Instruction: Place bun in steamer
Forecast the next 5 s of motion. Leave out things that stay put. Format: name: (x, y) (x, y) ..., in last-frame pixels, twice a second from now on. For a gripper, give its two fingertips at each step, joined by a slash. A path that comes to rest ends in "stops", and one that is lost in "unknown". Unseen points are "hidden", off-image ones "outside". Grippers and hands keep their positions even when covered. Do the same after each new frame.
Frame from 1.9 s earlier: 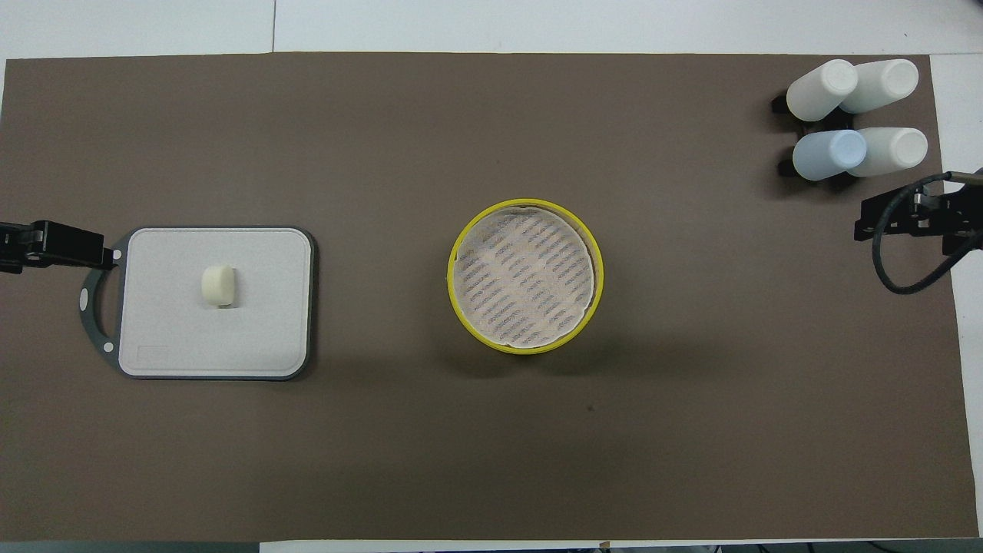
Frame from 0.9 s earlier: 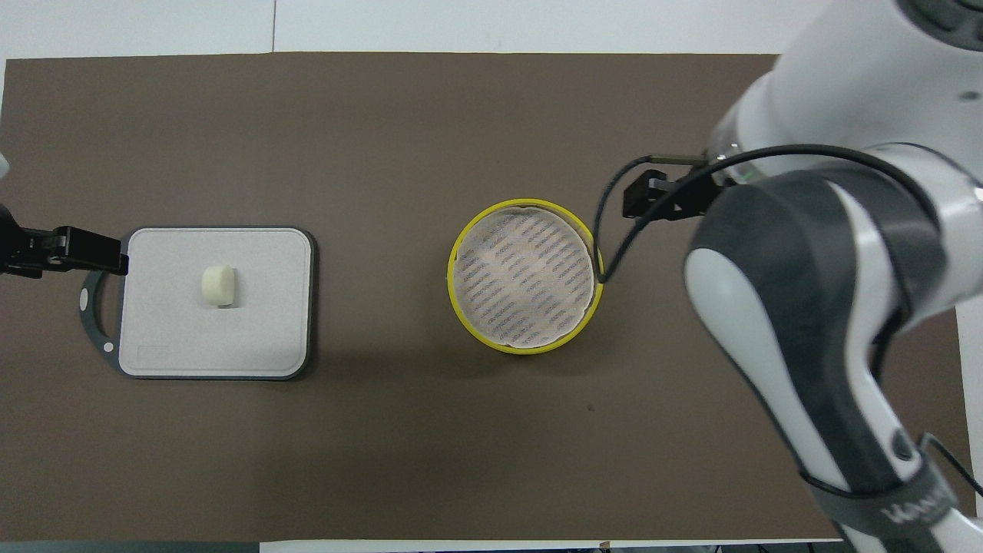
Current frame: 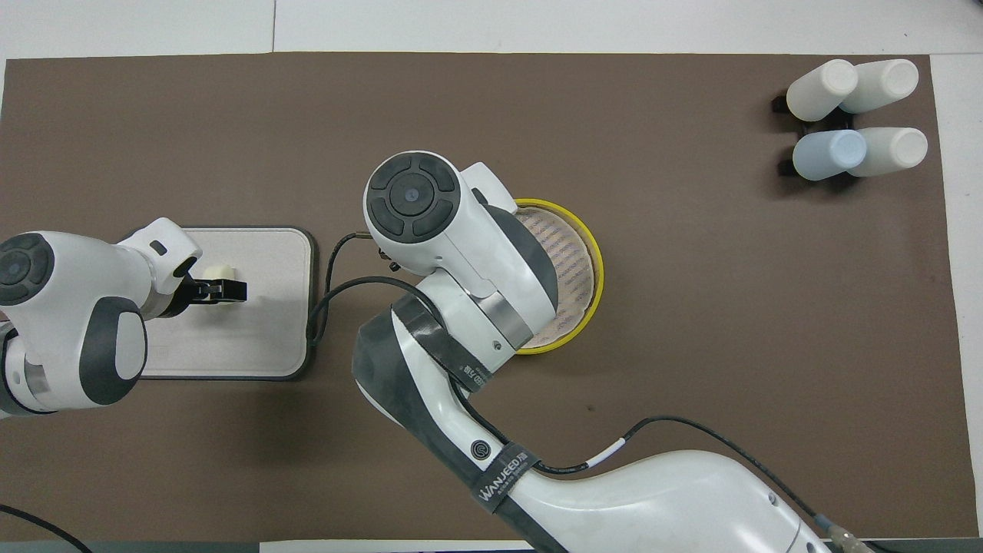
small white bun: (220, 286) (220, 286) (220, 286) (220, 286) (217, 280) (206, 264) (281, 245) (419, 263) hidden hidden (502, 287)
yellow-rimmed steamer lid: (525, 276) (525, 276) (525, 276) (525, 276) (527, 276) (529, 275) (601, 241) hidden (826, 198) (819, 200) (791, 206)
robot's left gripper: (237, 293)/(183, 296) (239, 288)/(205, 290) (231, 279)/(202, 280) (233, 277)/(199, 279) (218, 276)/(211, 276) (213, 246)/(206, 247) (325, 233)/(317, 236) (494, 271)/(486, 274) (520, 275)/(499, 284) (531, 263)/(480, 285) (363, 218)/(297, 245)
robot's right gripper: (477, 262)/(415, 254) (484, 290)/(424, 292) (476, 290)/(436, 293) (471, 292)/(444, 294) (460, 293)/(451, 294) (468, 289)/(463, 289) (557, 242)/(551, 242) (715, 221)/(708, 222) (758, 224)/(752, 226) (754, 225)/(748, 227) (715, 220)/(709, 221)

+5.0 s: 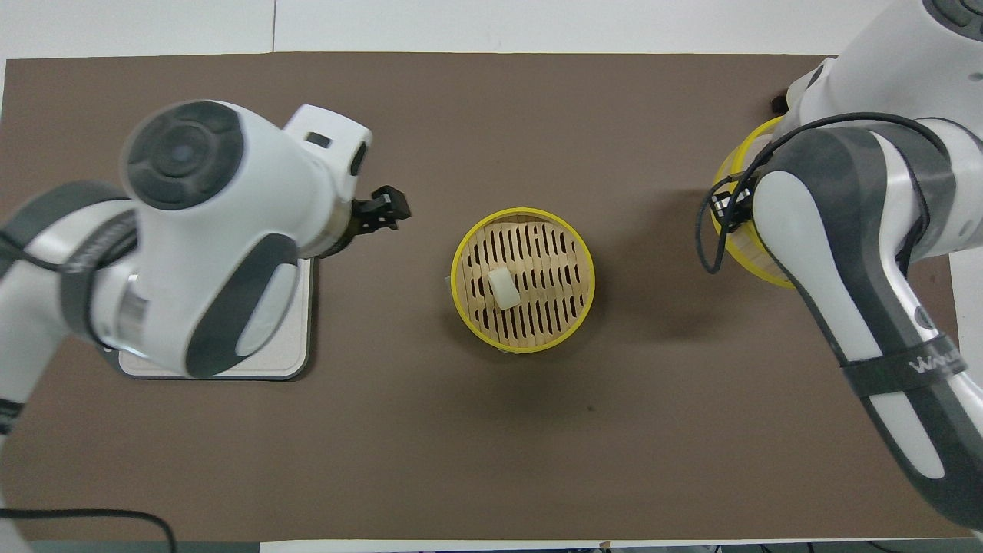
yellow-rimmed steamer lid: (805, 203) (663, 238) (548, 256) (531, 264) (527, 267) (528, 270) stops
robot's left gripper: (391, 220)/(327, 247) (180, 236)/(102, 252) (142, 240)/(61, 253) (139, 245)/(57, 257) (136, 248)/(53, 259) stops
robot's right gripper: (732, 222)/(726, 224) (510, 272)/(503, 273) (466, 262)/(461, 263) (454, 273)/(449, 274) (456, 272)/(450, 273) (458, 278)/(452, 278) (456, 276)/(450, 277) (457, 277)/(451, 278) (455, 277)/(449, 277) (456, 277)/(446, 277) (481, 279)/(426, 281)

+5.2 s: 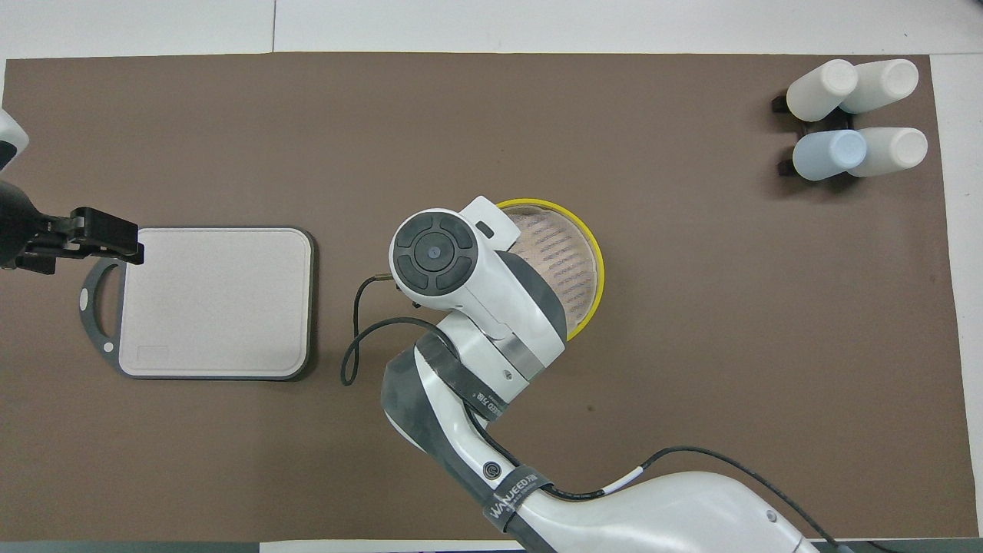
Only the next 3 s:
robot's right gripper: (487, 277)/(427, 279) (621, 231)/(553, 222) (837, 231)/(759, 224) (866, 266)/(788, 259) (900, 244)/(822, 238) (895, 236)/(817, 230) (913, 257)/(831, 251)

